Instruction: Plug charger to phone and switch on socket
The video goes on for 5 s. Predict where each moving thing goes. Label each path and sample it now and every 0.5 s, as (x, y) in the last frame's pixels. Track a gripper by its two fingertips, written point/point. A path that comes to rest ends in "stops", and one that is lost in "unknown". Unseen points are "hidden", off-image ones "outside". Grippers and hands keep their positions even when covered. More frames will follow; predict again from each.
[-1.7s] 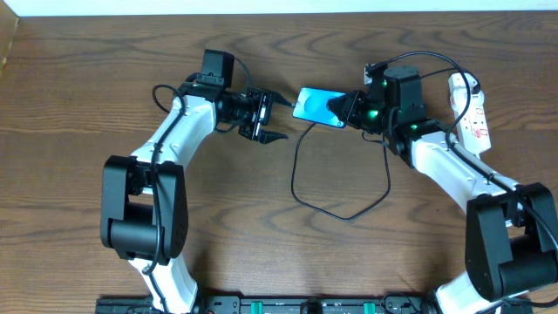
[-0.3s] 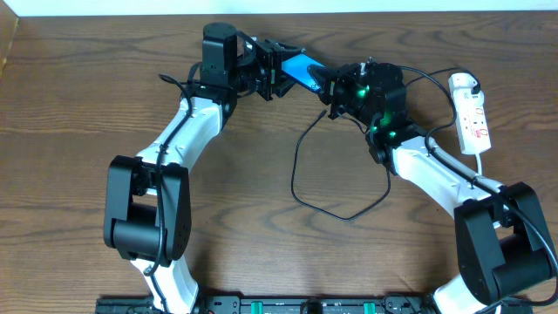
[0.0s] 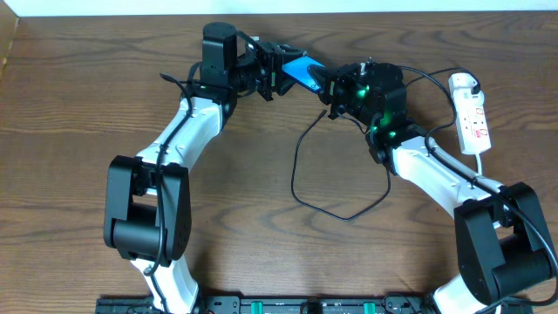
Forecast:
blue-screen smartphone: (305, 72) (301, 69) (299, 68) (299, 70) (298, 71) (293, 70) (286, 67) (283, 67) (284, 68) (281, 75) (300, 98)
left gripper: (307, 53)/(296, 80) (307, 58)/(297, 76) (306, 62)/(297, 73) (301, 65)/(296, 73) (297, 68)/(296, 73) (293, 66)/(290, 72) (289, 62)/(284, 70) (286, 61)/(281, 69) (285, 63)/(282, 70) (288, 71)/(284, 76) (308, 96)/(304, 101)
right gripper: (309, 68)/(314, 81) (309, 63)/(314, 88) (315, 71)/(321, 99) (329, 96)/(333, 112) (343, 120)/(345, 126) (344, 124)/(347, 128) (344, 125)/(347, 129) (344, 126)/(347, 130) (344, 126)/(347, 130) (341, 125)/(343, 129) (338, 103)/(340, 107)

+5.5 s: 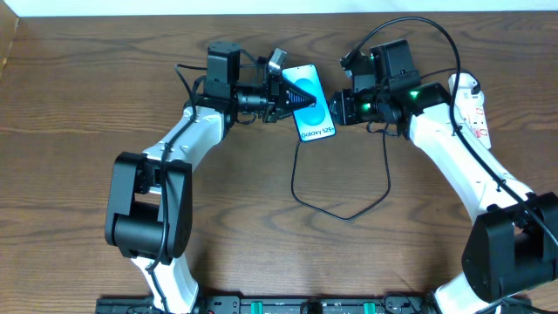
blue-screen smartphone: (309, 103) (304, 98) (302, 98) (301, 99) (296, 95) (283, 84) (237, 47) (226, 46) (227, 54) (228, 59) (231, 63)
left gripper: (316, 101)/(311, 104) (314, 98)/(310, 100) (315, 97)/(311, 100) (316, 97)/(311, 99) (314, 93)/(309, 95) (299, 80)/(295, 84) (251, 37)/(247, 44) (237, 37)/(233, 44) (237, 44)/(233, 51) (239, 51)/(235, 57) (243, 55)/(239, 61)
right gripper: (329, 104)/(330, 109) (323, 105)/(325, 110) (320, 102)/(322, 108) (318, 98)/(319, 104) (314, 97)/(316, 103) (311, 97)/(313, 103) (311, 88)/(314, 93) (310, 104)/(316, 110) (308, 112)/(316, 119) (306, 118)/(314, 125) (297, 118)/(303, 123)

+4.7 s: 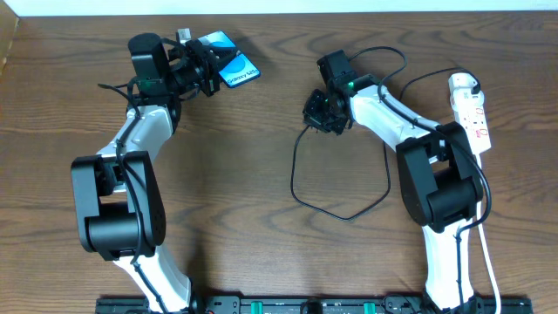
blue-screen smartphone: (228, 59) (232, 65) (236, 70) (233, 59) (226, 41) stops
black charging cable: (384, 196) (384, 198) (384, 199) (372, 194) (364, 187) (361, 182) stops
left gripper: (239, 51)/(235, 57) (246, 58)/(241, 63) (253, 66)/(248, 69) (250, 52)/(246, 57) (244, 31)/(239, 37) stops
right gripper: (303, 120)/(310, 126) (293, 116)/(297, 122) (282, 113)/(284, 118) (264, 110)/(266, 114) (254, 104)/(256, 108) (251, 97)/(252, 102) (250, 97)/(252, 101) (249, 97)/(251, 102) (247, 97)/(249, 102) (246, 95)/(248, 99) (248, 92)/(250, 96)

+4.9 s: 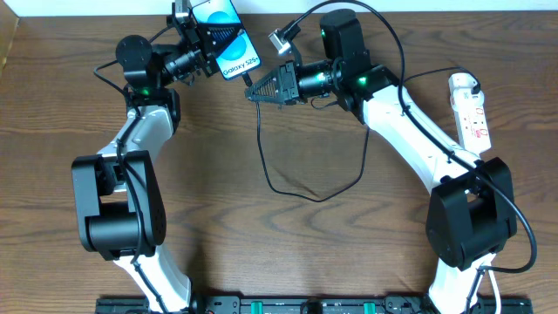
blue-screen smartphone: (226, 38) (226, 47) (227, 55) (243, 78) (262, 99) (264, 123) (265, 129) (271, 127) (271, 131) stops
black charging cable: (358, 179) (357, 179) (356, 180) (356, 184) (366, 197) (371, 207) (372, 209) (374, 209) (374, 210) (376, 210) (379, 211)
left gripper: (243, 28)/(239, 34) (244, 38)/(239, 43) (244, 48)/(240, 53) (261, 75)/(256, 78) (278, 96)/(273, 100) (277, 121)/(272, 124) (278, 129)/(272, 132) (284, 128)/(277, 130) (282, 132)/(276, 134) stops
right gripper: (245, 92)/(247, 97) (259, 88)/(262, 94) (273, 83)/(277, 90) (310, 98)/(314, 104) (330, 106)/(334, 112) (341, 111)/(346, 116) (341, 114)/(346, 119) stops

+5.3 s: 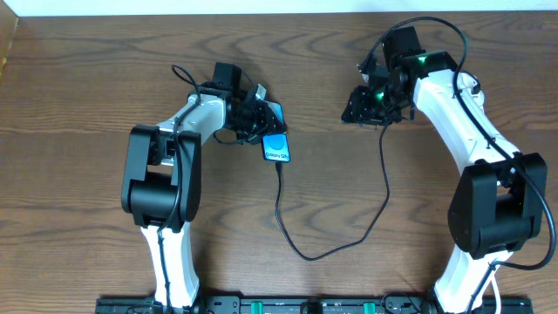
blue-screen smartphone: (274, 132) (275, 132) (275, 133) (274, 133) (271, 133) (264, 133) (259, 132) stops
left gripper: (287, 129)/(271, 134) (289, 128)/(266, 135) (282, 131)/(253, 142) (277, 132)/(246, 143) (272, 132)/(237, 143) (270, 131)/(229, 143) (264, 128)/(222, 140) (250, 124)/(218, 132) (240, 117)/(225, 121) stops
right gripper: (341, 118)/(345, 122) (342, 118)/(346, 123) (342, 119)/(346, 123) (342, 120)/(346, 124) (343, 120)/(347, 124) (343, 120)/(348, 124) (344, 120)/(348, 125) (344, 120)/(349, 125) (364, 111)/(368, 116) (440, 91)/(444, 97) (497, 94)/(501, 99)

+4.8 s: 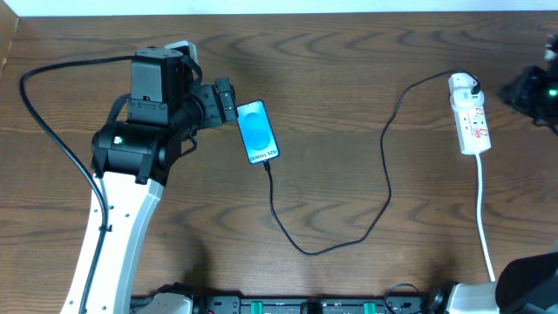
right gripper: (498, 92)/(501, 98) (497, 97)/(500, 102) (495, 102)/(498, 106) (493, 106)/(495, 109) (485, 107)/(488, 110) (480, 108)/(482, 111) (479, 108)/(481, 111) (479, 108)/(481, 111) (476, 111)/(479, 113) (476, 111)/(479, 113) (536, 92)/(539, 96)

